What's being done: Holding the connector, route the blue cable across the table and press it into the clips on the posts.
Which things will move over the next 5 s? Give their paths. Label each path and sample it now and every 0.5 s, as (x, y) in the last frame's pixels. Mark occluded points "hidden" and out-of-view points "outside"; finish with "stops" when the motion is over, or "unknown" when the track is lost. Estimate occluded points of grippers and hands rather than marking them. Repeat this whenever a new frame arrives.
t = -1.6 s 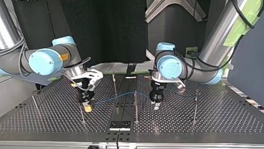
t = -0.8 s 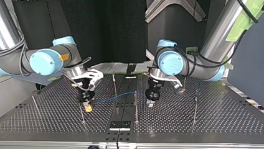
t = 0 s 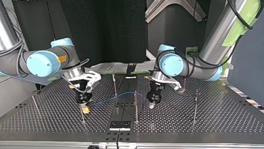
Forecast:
blue cable with connector: (159, 89) (157, 90) (155, 91) (155, 92) (156, 90) (157, 88) (158, 86) stops
robot's left gripper: (152, 108) (153, 110) (152, 109) (154, 107) (158, 99) (159, 94) (152, 90) (147, 84) (140, 87) (125, 88) (116, 90)
robot's right gripper: (89, 106) (83, 114) (74, 119) (75, 119) (86, 115) (90, 109) (91, 106) (92, 105) (92, 103) stops

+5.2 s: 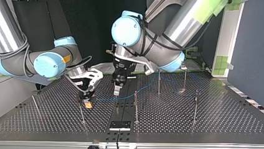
robot's left gripper: (117, 91) (124, 92) (128, 93) (125, 94) (124, 102) (122, 103) (125, 100) (126, 99) (127, 92) (127, 86) (125, 79)
robot's right gripper: (92, 101) (91, 102) (91, 101) (91, 101) (91, 101) (92, 101) (92, 101) (92, 101) (94, 96) (97, 86) (100, 78)

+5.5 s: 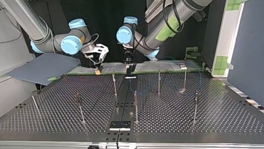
blue cable with connector: (159, 79) (157, 79) (156, 79) (156, 80) (155, 82) (154, 82) (154, 82) (154, 82) stops
robot's left gripper: (128, 67) (125, 69) (122, 72) (123, 78) (129, 85) (126, 89) (125, 83) (125, 78) (117, 68) (106, 63) (104, 64)
robot's right gripper: (100, 70) (99, 69) (95, 71) (93, 73) (89, 80) (87, 81) (88, 80) (89, 80) (89, 79) (86, 80) (84, 77)

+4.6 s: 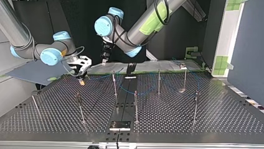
blue cable with connector: (153, 81) (152, 81) (152, 81) (152, 81) (152, 81) (152, 81) (152, 81) (151, 81) (149, 82) (146, 83) (145, 83)
robot's left gripper: (104, 62) (104, 65) (101, 73) (103, 75) (99, 77) (99, 80) (100, 79) (98, 82) (93, 87) (89, 87) (88, 91)
robot's right gripper: (85, 80) (84, 77) (82, 77) (83, 77) (83, 77) (83, 77) (83, 78) (79, 83) (69, 88) (64, 91) (62, 94)

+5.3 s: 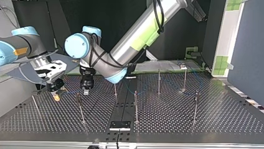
robot's left gripper: (86, 94) (91, 103) (93, 105) (92, 103) (93, 99) (91, 92) (101, 92) (103, 91) (107, 90) (113, 82) (116, 73)
robot's right gripper: (62, 95) (61, 97) (60, 98) (60, 98) (60, 98) (61, 98) (62, 98) (61, 98) (58, 98) stops

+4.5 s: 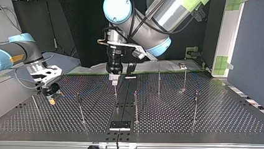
robot's left gripper: (113, 82) (116, 73) (120, 67) (124, 61) (129, 55) (133, 49) (138, 42) (143, 35) stops

